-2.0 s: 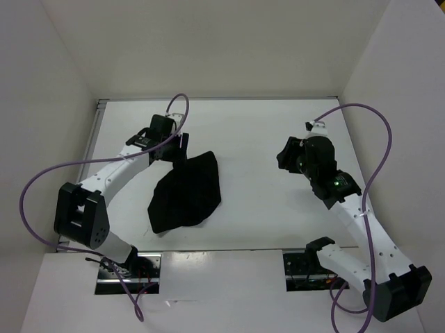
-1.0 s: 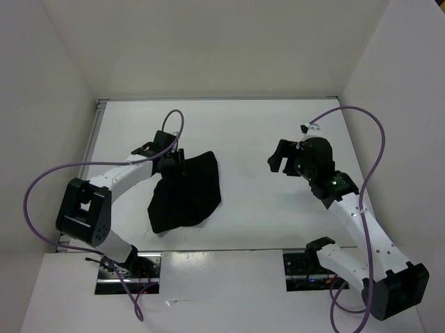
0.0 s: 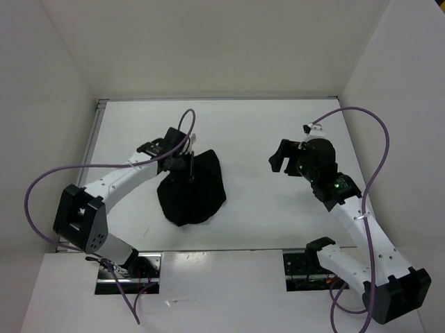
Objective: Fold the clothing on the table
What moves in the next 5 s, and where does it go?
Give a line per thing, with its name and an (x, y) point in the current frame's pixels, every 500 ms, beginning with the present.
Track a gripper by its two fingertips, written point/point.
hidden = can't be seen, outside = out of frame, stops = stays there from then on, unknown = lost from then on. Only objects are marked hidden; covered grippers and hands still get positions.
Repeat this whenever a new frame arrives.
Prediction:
black garment: (193, 189) (216, 161) (220, 161) (214, 173) (214, 173) (217, 169) (248, 155) (236, 163) (224, 170) stops
robot's left gripper: (193, 182)/(193, 182) (212, 116)/(212, 116) (182, 172)/(189, 172) (179, 171)/(189, 170) (181, 175)/(191, 174) stops
robot's right gripper: (271, 158)/(291, 161) (272, 157)/(292, 160) (268, 161)/(283, 163) (229, 176)/(242, 174) (224, 186)/(231, 185) (227, 143)/(227, 143) (230, 130)/(230, 130) (231, 110)/(231, 110) (242, 185)/(249, 185) (223, 181)/(232, 181) (219, 178)/(226, 179)

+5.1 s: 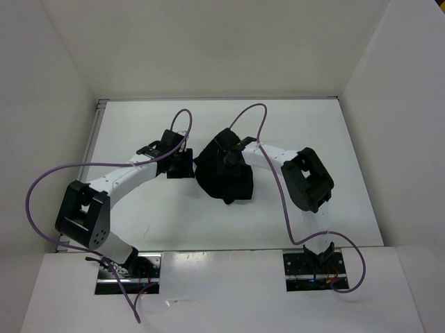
black garment: (224, 170) (224, 170) (224, 170) (224, 170) (223, 169) (221, 144) (233, 157) (243, 176) (242, 176) (240, 176) (237, 174)
robot's right gripper: (219, 177)/(228, 178) (226, 178)/(226, 178) (214, 127)/(219, 127) (228, 177)/(240, 176) (233, 182)/(233, 182) (219, 110)/(219, 110) (253, 188)/(262, 188) (246, 184)/(257, 184) (243, 188)/(251, 188) (242, 178)/(242, 178) (235, 157)/(235, 157)

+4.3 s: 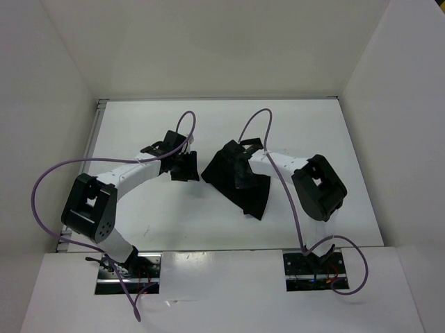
black garment: (241, 176) (238, 175) (235, 173) (232, 172) (232, 174) (235, 148) (225, 139) (219, 136) stops
robot's left gripper: (188, 179)/(198, 179) (188, 179)/(198, 179) (192, 177)/(202, 176) (212, 175)/(220, 172) (218, 177)/(226, 172) (189, 160)/(196, 155) (175, 155)/(182, 150) (176, 156)/(184, 151) (179, 152)/(187, 147) stops
robot's right gripper: (246, 189)/(246, 189) (235, 156)/(235, 156) (243, 166)/(243, 166) (242, 167)/(242, 167) (239, 169)/(239, 169) (239, 132)/(239, 132) (223, 77)/(223, 77) (229, 187)/(246, 181) (246, 155)/(256, 158) (231, 150)/(238, 154) (224, 145)/(230, 148)

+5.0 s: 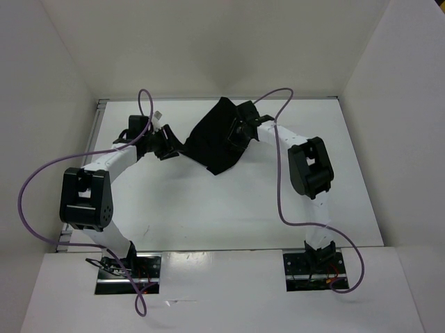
black garment: (219, 136) (219, 136) (219, 136) (219, 137) (217, 140) (216, 142) (216, 145) stops
robot's left gripper: (179, 153)/(186, 149) (179, 154)/(187, 149) (180, 155)/(187, 150) (180, 156)/(187, 151) (180, 157)/(187, 152) (190, 158)/(194, 155) (206, 177)/(208, 175) (202, 177)/(209, 174) (204, 175)/(210, 170) (208, 172)/(210, 171) (210, 169)/(210, 169)
robot's right gripper: (224, 145)/(230, 148) (222, 144)/(228, 147) (221, 149)/(229, 152) (225, 158)/(227, 159) (220, 146)/(220, 146) (218, 144)/(218, 144) (216, 150)/(216, 150) (218, 154)/(218, 154) (220, 158)/(220, 158) (222, 162)/(222, 162) (224, 160)/(224, 160)

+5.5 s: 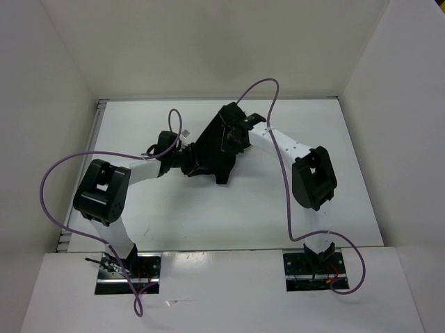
robot's left gripper: (208, 171)/(212, 167) (212, 174)/(213, 173) (215, 177)/(216, 176) (215, 176)/(218, 174) (218, 175)/(219, 175) (217, 174)/(217, 174) (214, 169)/(214, 169) (215, 168)/(215, 168) (209, 174)/(209, 174) stops
robot's right gripper: (226, 154)/(226, 154) (227, 153)/(227, 153) (226, 154)/(226, 154) (226, 155)/(226, 155) (226, 155)/(226, 155) (225, 154)/(225, 154) (228, 150)/(228, 150) (229, 148)/(229, 148) (234, 141)/(237, 142) (224, 147)/(230, 149) (220, 155)/(223, 156)

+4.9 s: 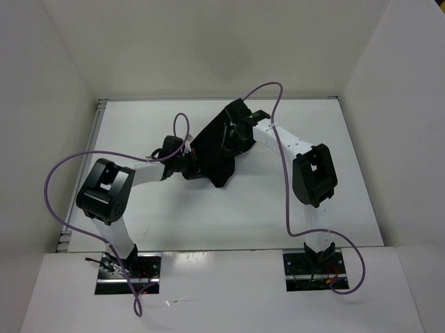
robot's left gripper: (209, 175)/(209, 175) (210, 175)/(210, 175) (210, 175)/(210, 175) (216, 165)/(216, 165) (211, 173)/(211, 173) (208, 175)/(208, 175) stops
robot's right gripper: (220, 154)/(224, 156) (219, 159)/(222, 160) (221, 159)/(221, 159) (232, 147)/(232, 147) (245, 153)/(247, 153) (220, 164)/(226, 166) (214, 177)/(220, 179) (217, 173)/(217, 173) (214, 155)/(226, 157) (212, 176)/(218, 176) (217, 168)/(217, 168)

